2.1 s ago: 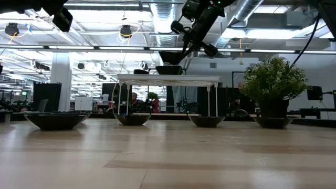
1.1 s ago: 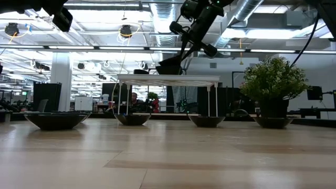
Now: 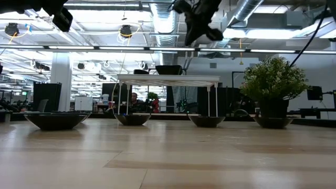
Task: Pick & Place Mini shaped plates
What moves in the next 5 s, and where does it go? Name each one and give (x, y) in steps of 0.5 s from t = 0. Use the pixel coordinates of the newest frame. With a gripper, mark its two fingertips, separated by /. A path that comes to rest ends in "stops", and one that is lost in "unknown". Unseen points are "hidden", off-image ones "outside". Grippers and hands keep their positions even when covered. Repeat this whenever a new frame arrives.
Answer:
robot's left gripper: (80, 5)/outside (79, 5)/outside (79, 3)/outside (86, 10)/(82, 3) (105, 18)/(102, 11) (116, 58)/(117, 53) (74, 104)/(78, 101) (71, 105)/(77, 103) (57, 117)/(69, 115) (57, 122)/(69, 121) (56, 131)/(68, 129)
robot's right gripper: (185, 45)/(185, 45) (205, 28)/(205, 29) (214, 17)/(214, 17) (230, 34)/(230, 34) (243, 33)/(243, 34) (250, 31)/(250, 31) (255, 28)/(255, 28) stops

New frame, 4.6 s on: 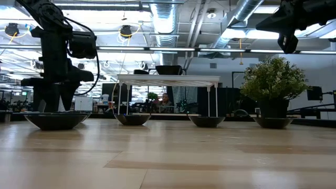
black shallow mini plate: (74, 118) (74, 118) (74, 118) (78, 116) (100, 92) (122, 68) (144, 50) (162, 40) (171, 35) (170, 37) (169, 39)
robot's left gripper: (59, 123)/(70, 122) (60, 131)/(72, 129) (64, 131)/(71, 129) (69, 129)/(70, 129) (80, 111)/(80, 111) (112, 77)/(112, 76) (136, 68)/(136, 68) (153, 57)/(153, 56) (162, 51)/(162, 51) (159, 52)/(159, 51) (157, 52)/(157, 52)
robot's right gripper: (255, 28)/(255, 29) (255, 28)/(255, 29) (255, 29)/(255, 29) (255, 29)/(255, 29) (255, 28)/(255, 28) (243, 17)/(243, 18) (224, 11)/(224, 11) (210, 4)/(210, 4) (198, 13)/(198, 16) (189, 22)/(191, 25) (180, 23)/(182, 26)

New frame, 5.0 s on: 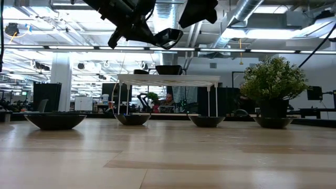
black shallow mini plate: (169, 39) (169, 39) (169, 39) (168, 41) (168, 41) (169, 41) (170, 42) (175, 44) (190, 47) (198, 51) (198, 69)
robot's left gripper: (157, 52)/(157, 52) (157, 52)/(157, 52) (157, 52)/(157, 52) (156, 54)/(157, 54) (156, 55)/(156, 55) (156, 55)/(156, 55) (156, 54)/(158, 52) (149, 51)/(159, 43) (132, 55)/(142, 45) (126, 56)/(134, 46) (126, 56)/(134, 46)
robot's right gripper: (180, 24)/(182, 26) (182, 27)/(184, 29) (179, 26)/(181, 29) (173, 36)/(175, 37) (173, 36)/(174, 37) (174, 36)/(174, 36) (175, 37)/(175, 37) (179, 41)/(179, 41) (194, 42)/(194, 42) (204, 49)/(204, 49) (202, 68)/(202, 68)

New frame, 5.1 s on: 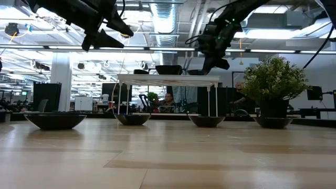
robot's left gripper: (126, 56)/(134, 46) (126, 55)/(135, 45) (126, 55)/(135, 45) (126, 55)/(135, 45) (127, 54)/(135, 44) (127, 54)/(135, 44) (129, 54)/(136, 42) (130, 53)/(137, 41) (132, 53)/(137, 38) (56, 104)/(75, 88) (44, 111)/(66, 100)
robot's right gripper: (202, 71)/(202, 71) (201, 72)/(201, 72) (200, 72)/(201, 72) (201, 72)/(202, 73) (203, 71)/(205, 72) (218, 32)/(220, 35) outside/(236, 1) (254, 8)/(253, 13) (270, 3)/(267, 10) outside/(275, 6) (279, 6)/(276, 12)

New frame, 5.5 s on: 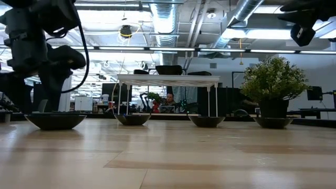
black shallow mini plate: (56, 121) (56, 121) (67, 111) (92, 89) (123, 57) (159, 25) (176, 28) (180, 33) (181, 37) stops
robot's left gripper: (37, 132)/(61, 124) (47, 142)/(70, 132) (55, 138)/(65, 134) (73, 121)/(73, 121) (120, 61)/(120, 61) (150, 40)/(150, 40) (165, 44)/(165, 44) (172, 47)/(172, 47) stops
robot's right gripper: (279, 12)/(277, 18) (279, 11)/(277, 18) (279, 12)/(277, 18) (279, 11)/(277, 17) outside/(274, 5) outside outside (207, 5)/(207, 8) (192, 14)/(192, 16) (184, 22)/(185, 23) (184, 29)/(186, 30)

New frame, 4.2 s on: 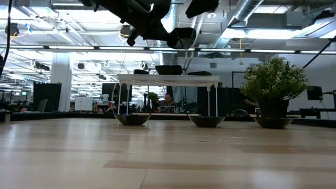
black shallow mini plate: (182, 38) (182, 38) (183, 37) (183, 37) (185, 36) (189, 41) (195, 47) (198, 54) (197, 60) (196, 67) (197, 71)
robot's left gripper: (171, 48)/(171, 48) (172, 47)/(172, 47) (172, 47)/(172, 47) (172, 46)/(172, 46) (173, 45)/(173, 45) (170, 46)/(177, 40) (164, 35)/(172, 24) (156, 44)/(163, 34) (132, 42)/(136, 31) (126, 49)/(130, 37) (126, 48)/(130, 37)
robot's right gripper: (187, 13)/(188, 16) (184, 27)/(185, 28) (186, 31)/(187, 31) (187, 31)/(187, 31) (187, 31)/(187, 31) (190, 33)/(190, 33) (197, 41)/(197, 41) (202, 52)/(202, 52) (199, 69)/(199, 69) (200, 68)/(200, 68) (203, 70)/(203, 70)

